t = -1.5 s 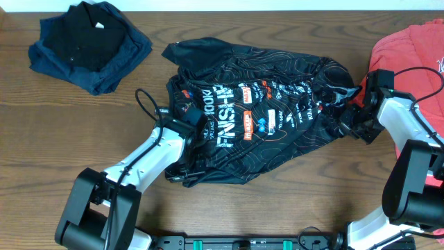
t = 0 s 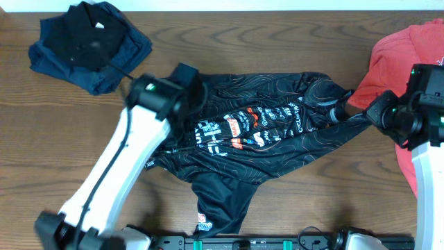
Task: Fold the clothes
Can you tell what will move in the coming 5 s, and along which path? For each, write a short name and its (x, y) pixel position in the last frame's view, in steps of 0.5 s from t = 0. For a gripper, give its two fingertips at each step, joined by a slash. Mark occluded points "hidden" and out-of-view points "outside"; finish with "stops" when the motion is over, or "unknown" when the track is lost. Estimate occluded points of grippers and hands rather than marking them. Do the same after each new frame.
black printed T-shirt: (240, 133) (240, 133) (240, 133) (240, 133) (240, 133) (240, 133) (240, 133) (239, 132) (244, 133) (245, 142) (246, 142)
robot's left gripper: (163, 153)/(180, 151) (175, 174)/(200, 174) (178, 211)/(210, 206) (185, 226)/(214, 221) (189, 232)/(215, 228) (196, 230)/(212, 228) (199, 226)/(200, 226) (188, 209)/(189, 209) (171, 207)/(171, 207) (155, 201)/(156, 201) (149, 188)/(150, 188)
robot's right gripper: (375, 112)/(375, 112) (368, 109)/(368, 109) (367, 109)/(367, 109) (367, 109)/(367, 109) (367, 109)/(367, 109) (367, 109)/(367, 109) (367, 109)/(367, 109) (365, 118)/(365, 118) (376, 139)/(376, 139) (392, 160)/(392, 160) (392, 151)/(392, 151)

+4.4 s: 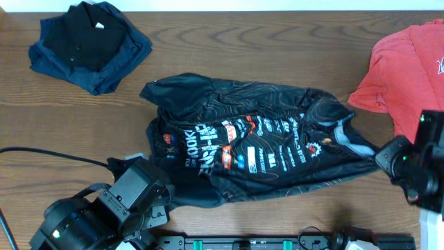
black printed T-shirt: (244, 142) (247, 144) (244, 133) (248, 90) (252, 47) (260, 58) (259, 74) (250, 91) (247, 101) (249, 104) (249, 106)
robot's left gripper: (156, 201)/(157, 201) (150, 190)/(151, 190) (185, 113)/(185, 112) outside (100, 3)/(101, 3) (133, 71)/(134, 71) (131, 112)/(132, 112) (128, 163)/(129, 162) (133, 189)/(134, 188) (134, 189)/(135, 189) (144, 132)/(144, 132)
robot's right gripper: (390, 157)/(390, 157) (394, 158)/(394, 158) (371, 97)/(371, 97) outside (427, 15)/(427, 15) (390, 77)/(390, 77) (394, 99)/(394, 99) (377, 136)/(377, 136) (378, 151)/(378, 151) (385, 159)/(385, 159) (382, 137)/(382, 137)

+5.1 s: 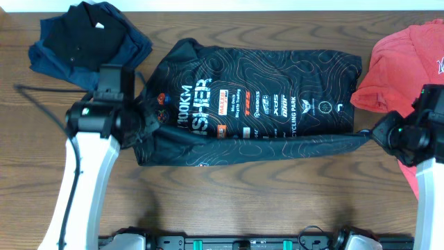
robot's left gripper: (145, 127)/(145, 127) (139, 117)/(140, 117) (126, 111)/(150, 98) (128, 127)/(158, 112) (140, 101)/(170, 89) (151, 34)/(178, 26) (161, 41)/(187, 34) (165, 53)/(188, 48) (172, 53)/(184, 51) stops
robot's right gripper: (380, 133)/(380, 134) (363, 137)/(364, 138) (352, 120)/(368, 136) (342, 117)/(366, 137) (340, 89)/(366, 103) (324, 53)/(356, 61) (323, 64)/(354, 67) (324, 64)/(355, 66) (342, 54)/(375, 56) (348, 56)/(378, 61) (340, 59)/(366, 64)

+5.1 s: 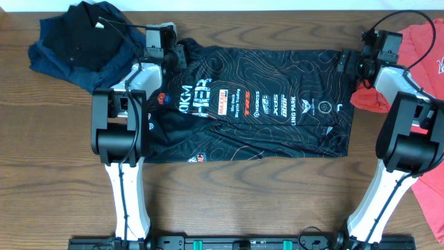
black printed T-shirt: (247, 105) (247, 105) (247, 103) (248, 101) (248, 105) (248, 111) (245, 117) (244, 122) stops
robot's left gripper: (174, 54)/(183, 53) (175, 54)/(182, 53) (180, 50)/(181, 50) (178, 38)/(178, 38) (173, 57)/(173, 57) (167, 73)/(168, 73) (166, 93)/(167, 92) (155, 105)/(168, 102) (152, 96)/(176, 92) (156, 95)/(179, 92) (167, 98)/(172, 98)
robot's right gripper: (339, 58)/(365, 64) (344, 59)/(359, 63) (354, 61)/(354, 61) (357, 58)/(357, 58) (358, 66)/(358, 66) (365, 68)/(365, 68) (361, 87)/(361, 87) (357, 99)/(358, 99) (339, 100)/(366, 113) (332, 100)/(361, 112) (330, 99)/(359, 111)

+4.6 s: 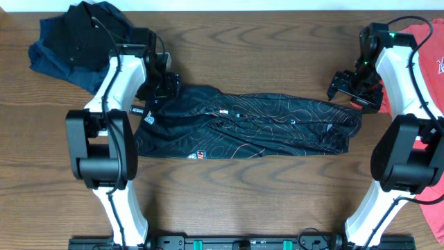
robot's left gripper: (157, 97)/(180, 95) (169, 99)/(170, 99) (165, 107)/(165, 107) (151, 120)/(160, 120) (145, 121)/(156, 119) (171, 120)/(176, 119) (175, 132)/(177, 132) (153, 135)/(156, 135) (133, 138)/(133, 138) (140, 120)/(141, 119) (182, 118)/(183, 118)
robot's right gripper: (331, 99)/(360, 111) (330, 100)/(358, 112) (328, 106)/(354, 117) (328, 106)/(354, 118) (328, 106)/(356, 117) (319, 121)/(337, 128) (317, 126)/(331, 132) (336, 136)/(336, 136) (343, 139)/(343, 139) (339, 131)/(360, 142) (333, 128)/(342, 131)

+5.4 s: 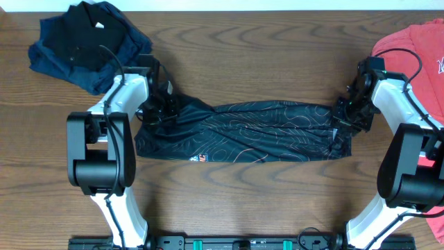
black printed T-shirt: (241, 131) (219, 133) (210, 135) (209, 135) (209, 135) (209, 135) (215, 135) (222, 135) (228, 135) stops
robot's left gripper: (172, 124)/(173, 124) (145, 129)/(146, 128) (127, 129)/(136, 124) (109, 134)/(139, 117) stops
robot's right gripper: (333, 125)/(341, 128) (332, 125)/(340, 128) (323, 121)/(350, 131) (326, 108)/(352, 120) (311, 122)/(333, 132) (292, 125)/(311, 132) (300, 135)/(300, 135) (338, 133)/(338, 133) (305, 127)/(305, 127) (272, 132)/(300, 131) (302, 114)/(327, 120)

